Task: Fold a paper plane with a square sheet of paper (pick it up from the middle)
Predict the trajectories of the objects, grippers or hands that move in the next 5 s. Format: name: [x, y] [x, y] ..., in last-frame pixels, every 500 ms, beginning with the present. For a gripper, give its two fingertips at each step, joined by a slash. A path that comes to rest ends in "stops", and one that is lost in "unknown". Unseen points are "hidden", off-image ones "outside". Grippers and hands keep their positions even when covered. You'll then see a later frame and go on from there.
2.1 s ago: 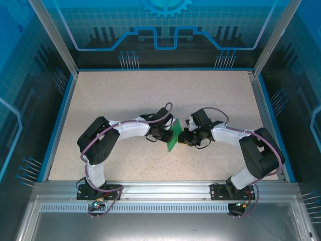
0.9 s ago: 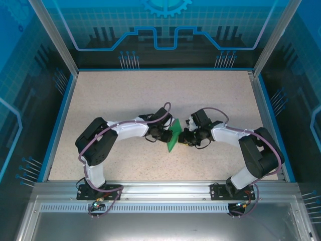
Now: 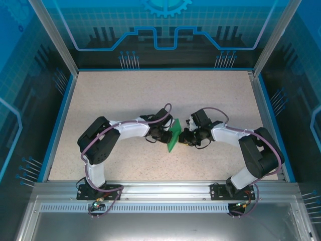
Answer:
robot's right gripper: [179, 142]/[181, 142] [179, 142]/[181, 142] [179, 142]/[180, 143] [171, 145]/[171, 145] [170, 147]/[171, 147] [170, 147]/[170, 147] [171, 149]/[171, 149] [170, 149]/[171, 149] [179, 137]/[180, 137] [176, 123]/[177, 123] [176, 125]/[177, 125]

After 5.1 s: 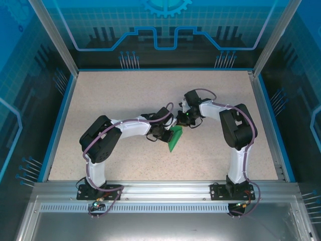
robot's right gripper: [176, 125]/[177, 125] [176, 125]/[177, 125] [181, 119]/[181, 120] [177, 143]/[177, 143] [172, 147]/[172, 147] [170, 148]/[170, 148] [171, 150]/[171, 150] [171, 149]/[172, 149] [171, 150]/[171, 150] [172, 143]/[172, 143] [173, 144]/[173, 144]

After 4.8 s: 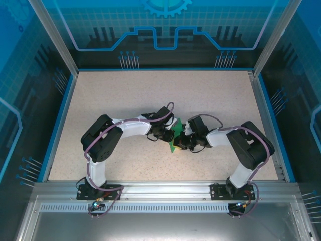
robot's left gripper: [169, 138]/[171, 139] [169, 138]/[171, 139] [169, 138]/[171, 139] [169, 138]/[171, 139] [170, 138]/[171, 139] [170, 138]/[171, 139] [168, 138]/[170, 139] [168, 138]/[170, 139] [168, 138]/[170, 139] [164, 131]/[168, 132] [169, 147]/[171, 146]
robot's right gripper: [173, 145]/[173, 145] [175, 137]/[175, 138] [176, 139]/[176, 139] [177, 132]/[178, 132] [178, 131]/[178, 131] [178, 129]/[179, 129] [179, 132]/[179, 132] [181, 131]/[182, 131] [179, 140]/[179, 141] stops

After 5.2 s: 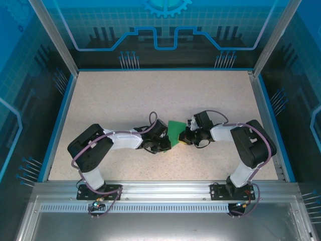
robot's left gripper: [168, 149]/[169, 148] [168, 149]/[169, 148] [168, 149]/[169, 148] [168, 149]/[169, 148] [167, 149]/[169, 148] [167, 150]/[168, 149] [163, 156]/[164, 155] [165, 148]/[167, 148] stops
robot's right gripper: [178, 140]/[179, 140] [172, 143]/[172, 143] [176, 140]/[176, 140] [183, 135]/[183, 135] [176, 134]/[176, 134] [173, 142]/[173, 142] [173, 142]/[173, 142] [173, 141]/[173, 141] [175, 136]/[176, 136] [178, 138]/[178, 139] [184, 131]/[187, 133]

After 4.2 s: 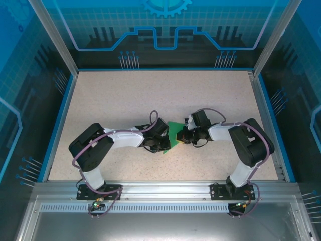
robot's left gripper: [167, 148]/[168, 148] [167, 148]/[168, 148] [168, 144]/[169, 144] [166, 141]/[167, 140] [165, 141]/[166, 141] [163, 139]/[168, 138] [166, 146]/[174, 148] [166, 146]/[174, 148] [164, 147]/[170, 148] stops
robot's right gripper: [176, 139]/[176, 139] [183, 135]/[183, 135] [184, 134]/[188, 136] [181, 138]/[185, 140] [178, 137]/[182, 140] [176, 136]/[179, 138] stops

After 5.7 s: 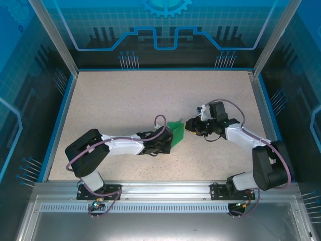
robot's right gripper: [184, 127]/[187, 129] [178, 135]/[180, 136] [172, 135]/[173, 136] [171, 134]/[173, 135] [170, 133]/[172, 134] [171, 133]/[172, 134] [168, 132]/[170, 132] [169, 132]/[170, 133] [171, 128]/[172, 129] [169, 130]/[171, 131] [170, 132]/[171, 132]

